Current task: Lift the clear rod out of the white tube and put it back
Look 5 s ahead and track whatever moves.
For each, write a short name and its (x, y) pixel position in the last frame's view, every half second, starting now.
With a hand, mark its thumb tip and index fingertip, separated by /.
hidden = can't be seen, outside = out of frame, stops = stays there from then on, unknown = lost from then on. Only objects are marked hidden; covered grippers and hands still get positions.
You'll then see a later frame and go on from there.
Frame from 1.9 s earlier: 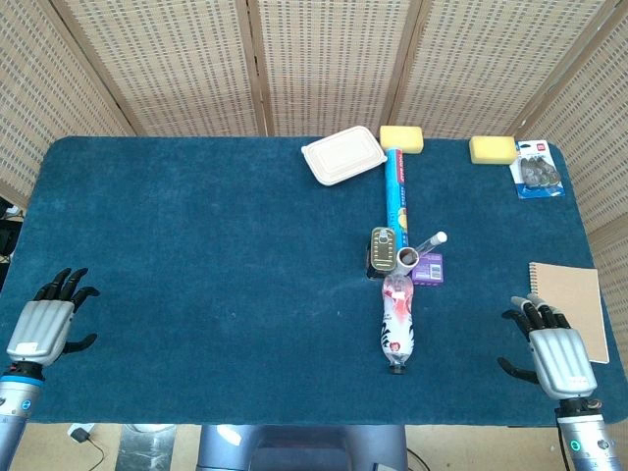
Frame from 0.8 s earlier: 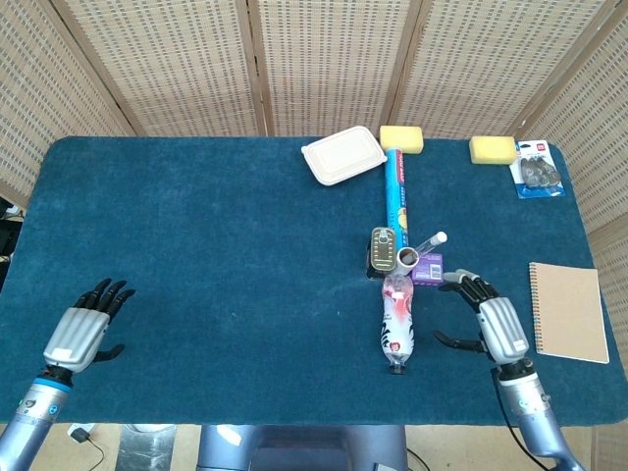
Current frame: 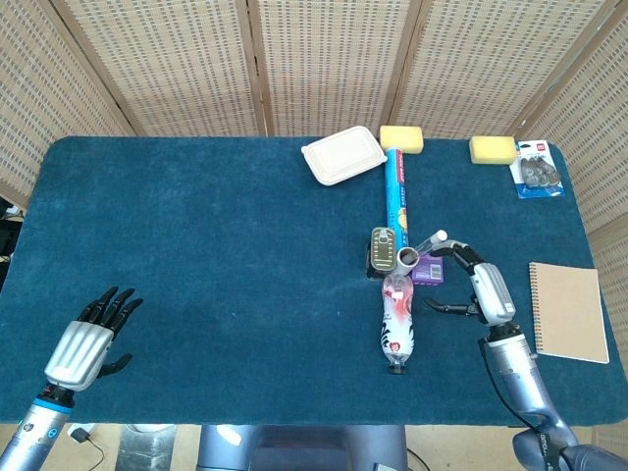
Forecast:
clear rod with white cap: (420, 251) (417, 248) (416, 247) (416, 247) (413, 246) (413, 246) (416, 247) (417, 248) (418, 251) (416, 258) (410, 265)
left robot hand: (130, 355)/(142, 300) (142, 362)/(154, 307) (142, 363)/(152, 308) (142, 364)/(152, 309) (143, 365)/(153, 310) (141, 365)/(151, 311) (138, 366)/(147, 312) stops
right robot hand: (425, 299)/(430, 253) (430, 284)/(436, 238) (429, 277)/(434, 233) (430, 269)/(438, 225) (423, 273)/(430, 228) (415, 271)/(422, 227) (412, 267)/(420, 227) (414, 264)/(422, 231) (415, 262)/(423, 237) (411, 263)/(421, 246) (403, 269)/(412, 255)

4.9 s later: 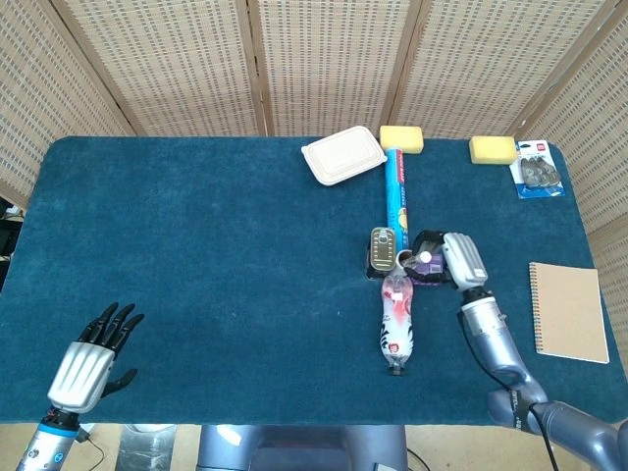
clear rod with white cap: (411, 264) (405, 269) (405, 265) (405, 262) (403, 262) (402, 259) (399, 256) (396, 253) (399, 259) (408, 259) (426, 254)
right robot hand: (404, 268)/(413, 253) (397, 272)/(406, 260) (397, 263)/(407, 252) (396, 258)/(407, 247) (392, 257)/(405, 244) (388, 252)/(402, 239) (382, 249)/(396, 235) (376, 245)/(391, 232) (374, 253)/(389, 242) (383, 252)/(398, 243) (403, 242)/(419, 236)

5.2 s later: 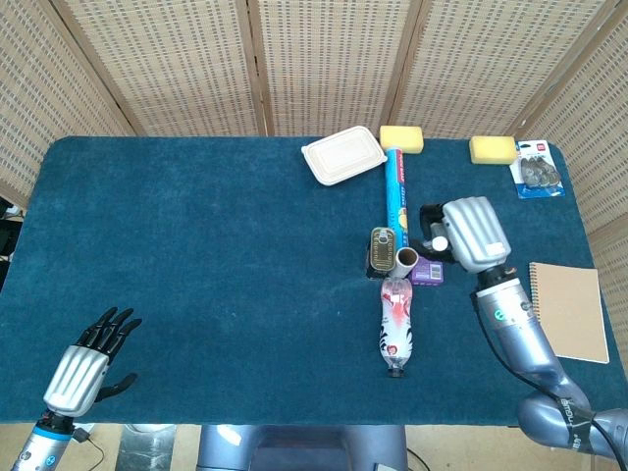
clear rod with white cap: (434, 253) (444, 246) (453, 254) (453, 255) (450, 255) (429, 267) (409, 270) (398, 259) (398, 247) (407, 240) (413, 240)
left robot hand: (135, 374)/(141, 320) (136, 374)/(142, 320) (135, 372)/(140, 318) (131, 373)/(134, 319) (126, 373)/(128, 319) stops
right robot hand: (410, 240)/(427, 235) (422, 233)/(438, 228) (432, 244)/(447, 238) (431, 244)/(447, 238) (430, 241)/(447, 237) (407, 258)/(422, 251) (384, 265)/(399, 255) (374, 255)/(388, 245) (375, 240)/(389, 231) (386, 231)/(400, 224) (393, 231)/(407, 223)

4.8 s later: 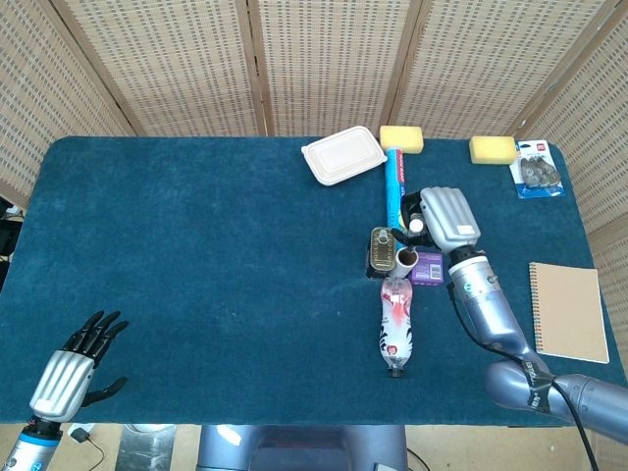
clear rod with white cap: (412, 238) (413, 242) (414, 245) (411, 249) (404, 255) (397, 258) (394, 257) (398, 255) stops
right robot hand: (391, 230)/(406, 222) (394, 233)/(409, 226) (396, 237)/(410, 230) (393, 242)/(407, 233) (386, 250)/(396, 239) (378, 253)/(388, 240) (376, 253)/(386, 239) (381, 250)/(390, 237) (387, 249)/(396, 238) stops

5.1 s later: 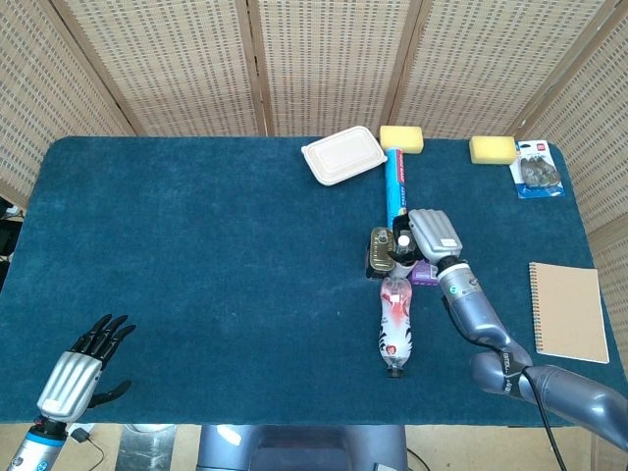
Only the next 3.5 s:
right robot hand: (389, 252)/(396, 237) (390, 251)/(394, 234) (391, 257)/(392, 234) (391, 263)/(390, 234) (400, 258)/(400, 221) (431, 249)/(432, 208) (481, 272)/(480, 227) (526, 306)/(526, 259)

